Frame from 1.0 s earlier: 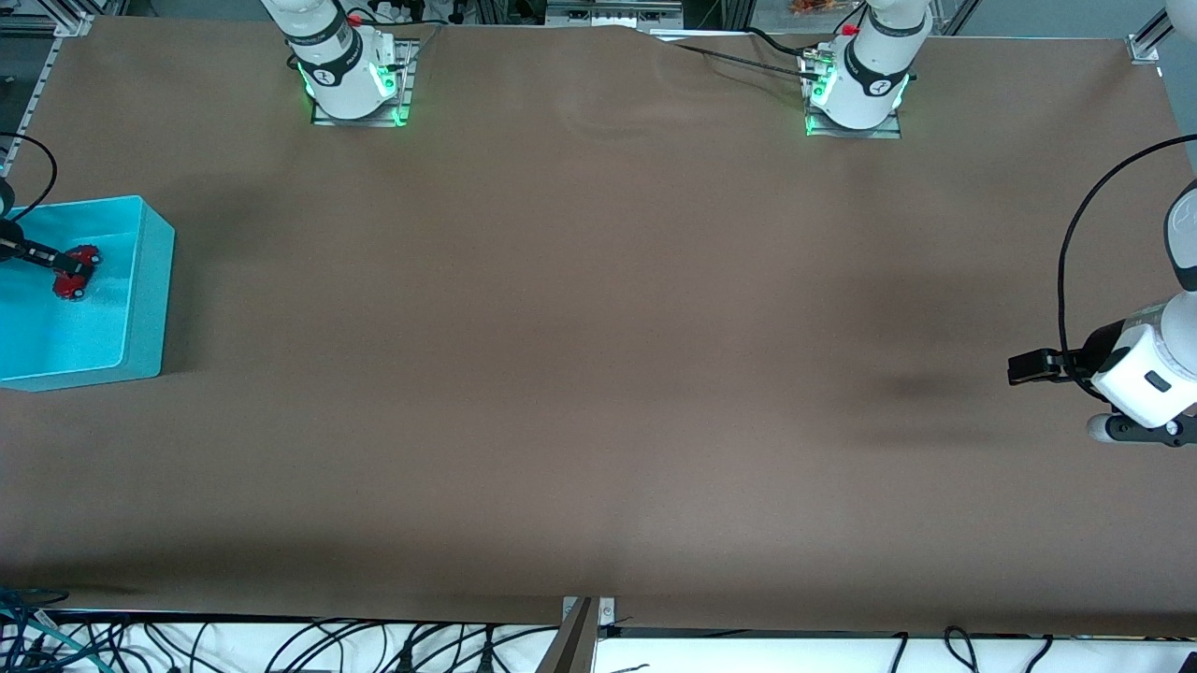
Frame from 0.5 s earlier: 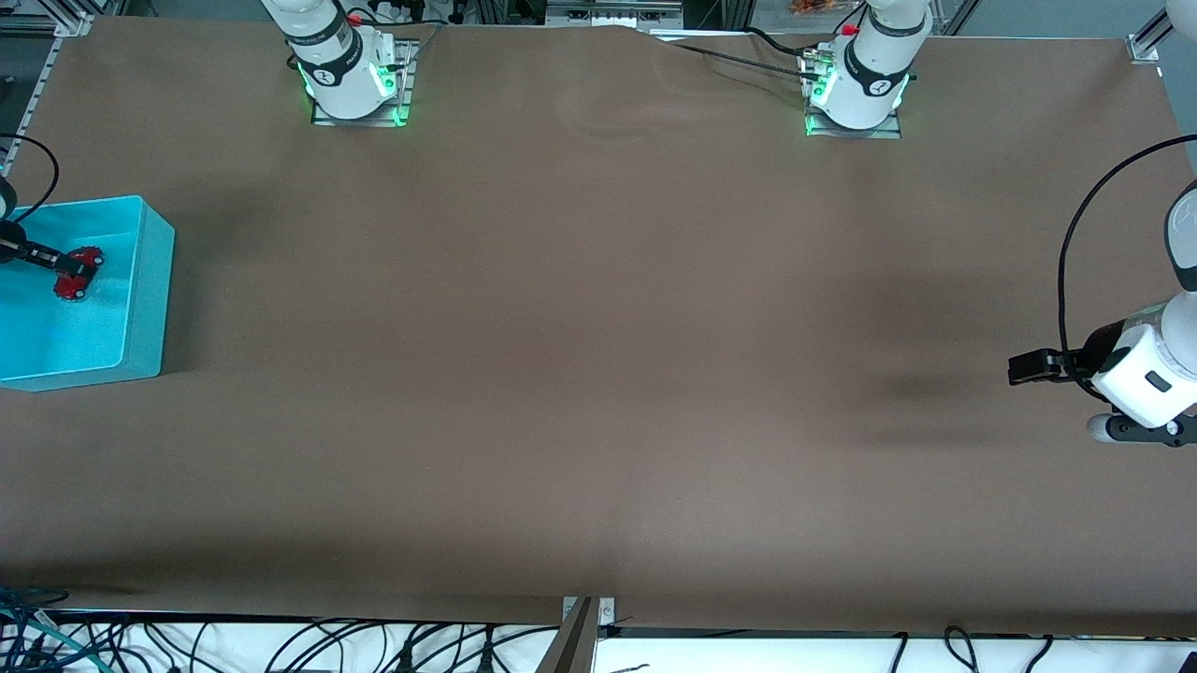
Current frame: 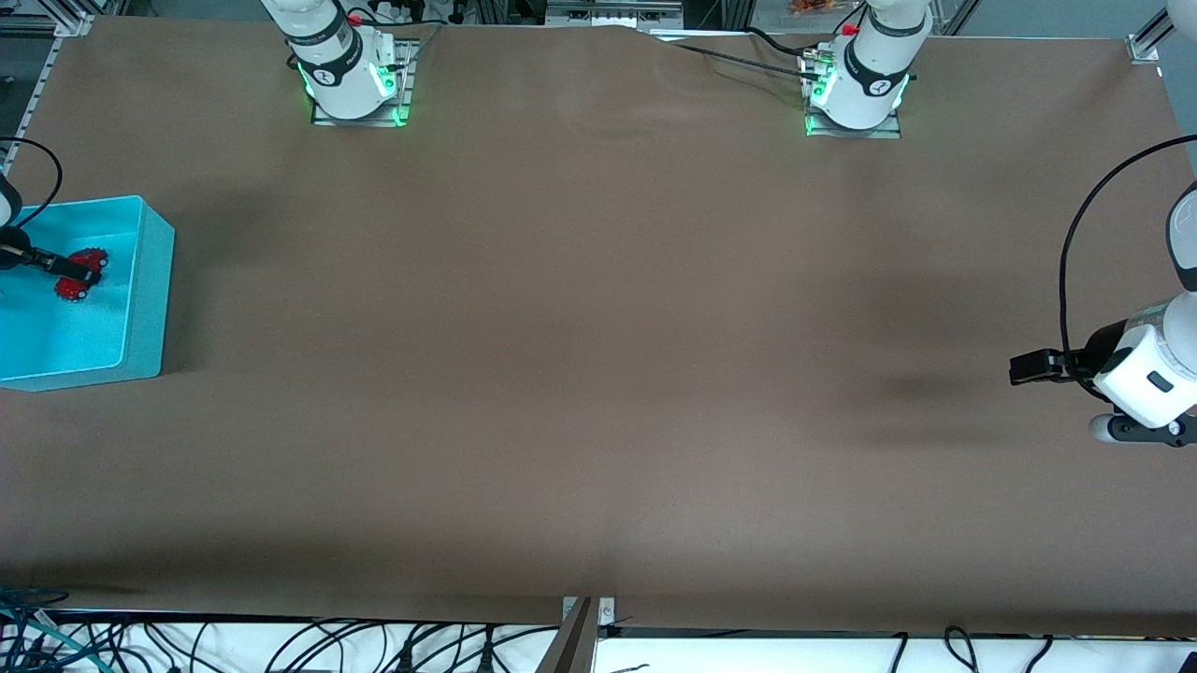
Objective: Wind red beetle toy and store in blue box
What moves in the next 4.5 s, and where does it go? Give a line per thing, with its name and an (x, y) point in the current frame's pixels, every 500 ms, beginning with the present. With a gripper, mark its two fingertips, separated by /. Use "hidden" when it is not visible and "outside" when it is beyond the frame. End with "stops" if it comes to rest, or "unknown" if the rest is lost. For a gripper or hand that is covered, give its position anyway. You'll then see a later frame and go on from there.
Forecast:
robot's right gripper: (47, 267)/(88, 278) (25, 250)/(70, 258) (12, 243)/(61, 247) outside/(38, 229) outside/(29, 203) outside/(42, 181) (2, 176)/(80, 171) (69, 178)/(148, 173) (111, 193)/(189, 187) (125, 239)/(202, 236)

